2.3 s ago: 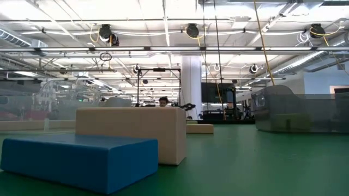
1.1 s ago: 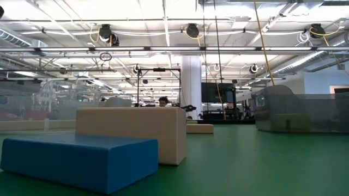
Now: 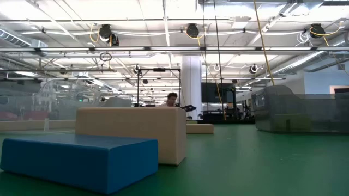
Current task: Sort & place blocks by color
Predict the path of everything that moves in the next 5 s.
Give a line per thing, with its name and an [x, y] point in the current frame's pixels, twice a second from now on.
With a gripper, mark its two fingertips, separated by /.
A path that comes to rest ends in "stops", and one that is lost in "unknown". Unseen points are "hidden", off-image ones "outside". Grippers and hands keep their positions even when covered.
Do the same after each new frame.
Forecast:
light green cylinder block: hidden hidden hidden hidden hidden [156, 1] hidden hidden hidden hidden [213, 7]
robot's right gripper: outside outside outside outside outside outside outside outside outside outside [218, 6]/[218, 12]

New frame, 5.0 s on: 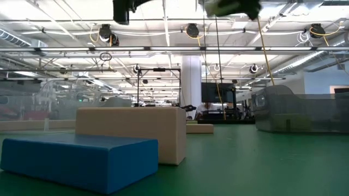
light green cylinder block: [213, 7] [294, 47] [321, 79] [339, 109] [346, 121] stops
teal cube: hidden hidden hidden hidden hidden hidden hidden [162, 99] [167, 77] [173, 49] [178, 22]
robot's left gripper: outside [162, 22]/outside [161, 21]/outside [158, 8]/outside [145, 11]/outside [137, 4]/outside outside [135, 7]/outside [160, 29]/outside [166, 35]/outside [170, 32]/outside
robot's right gripper: [218, 6]/[218, 12] [304, 53]/[303, 57] [313, 54]/[310, 63] [257, 5]/[257, 33] [204, 22]/[200, 42] [169, 81]/[166, 85] [168, 132]/[167, 130] [165, 121]/[166, 122] [163, 38]/[164, 43] [176, 21]/[176, 27] [176, 19]/[176, 26]

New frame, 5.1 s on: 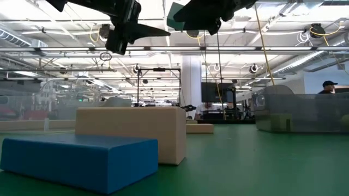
teal cube: [179, 16] [178, 19] [176, 32] [170, 57] [155, 78] [141, 87] [135, 80] [104, 93] [91, 99] [91, 100] hidden
robot's left gripper: [171, 31]/outside [174, 21]/[178, 6] [175, 28]/[180, 14] [171, 62]/[175, 52] [154, 81]/[158, 74] [141, 88]/[145, 83] [136, 81]/[140, 78] [94, 95]/[99, 96] [88, 105]/[98, 106] [93, 101]/[104, 101] [119, 77]/[128, 74]
robot's right gripper: [176, 19]/[176, 25] [174, 15]/[174, 21] [194, 28]/[194, 45] [215, 47]/[223, 58] [240, 70]/[257, 74] [252, 85]/[268, 85] [256, 88]/[269, 88] [267, 104]/[284, 104] [269, 120]/[289, 123] [268, 123]/[285, 126] [274, 124]/[281, 125]

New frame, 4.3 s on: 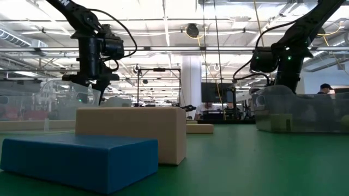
teal block: hidden hidden hidden [218, 46] [213, 19] hidden hidden hidden [163, 14] [137, 46] [111, 79]
robot's left gripper: [87, 105]/[98, 106] [109, 88]/[118, 86] [139, 63]/[147, 57] [167, 34]/[172, 26] outside outside outside outside [170, 6]/[172, 6] [143, 52]/[145, 52] [111, 92]/[114, 92]
robot's right gripper: [265, 121]/[284, 125] [274, 124]/[283, 126] [248, 109]/[254, 112] [215, 39]/[216, 45] [209, 7]/[209, 13] outside outside outside [181, 2]/[184, 14] [194, 52]/[199, 59] [188, 89]/[196, 96]

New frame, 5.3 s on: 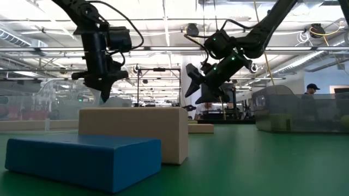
flat natural wood block: [198, 128] [198, 128] [198, 128] [198, 128] [198, 128] [198, 128] [198, 128] [198, 128] [198, 128] [189, 109] [176, 77]
robot's left gripper: [103, 103]/[107, 103] [112, 93]/[120, 90] [117, 46]/[122, 39] [112, 39]/[117, 32] [112, 39]/[117, 32] [112, 39]/[117, 33] [105, 47]/[110, 42] [100, 52]/[105, 47] [100, 52]/[106, 46] [103, 45]/[108, 37] [123, 23]/[126, 11]
robot's right gripper: [186, 97]/[195, 103] [182, 106]/[195, 111] [186, 117]/[200, 120] [188, 124]/[198, 123] [191, 125]/[191, 125] [179, 107]/[183, 108] [164, 93]/[168, 104] [185, 116]/[180, 120] [192, 133]/[191, 134] [187, 130]/[189, 131] [160, 57]/[164, 60]

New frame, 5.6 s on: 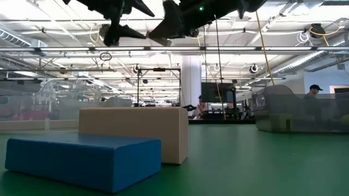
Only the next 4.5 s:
flat natural wood block: [159, 38] [159, 38] [160, 38] [125, 42] [82, 48] [51, 59] [56, 97] [64, 126] stops
robot's left gripper: [147, 38]/[154, 17] [155, 46]/[163, 26] [157, 38]/[159, 34] [158, 37]/[160, 33] [94, 52]/[96, 48] [45, 62]/[49, 60] [43, 65]/[50, 59] [48, 64]/[57, 56] [70, 49]/[77, 35] [58, 5]/outside
robot's right gripper: [151, 35]/[155, 36] [152, 37]/[155, 37] [151, 36]/[155, 36] [165, 29]/[170, 33] [198, 39]/[203, 46] [191, 48]/[196, 59] [193, 36]/[196, 49] outside/[184, 9] outside/[153, 6] outside/[139, 21]

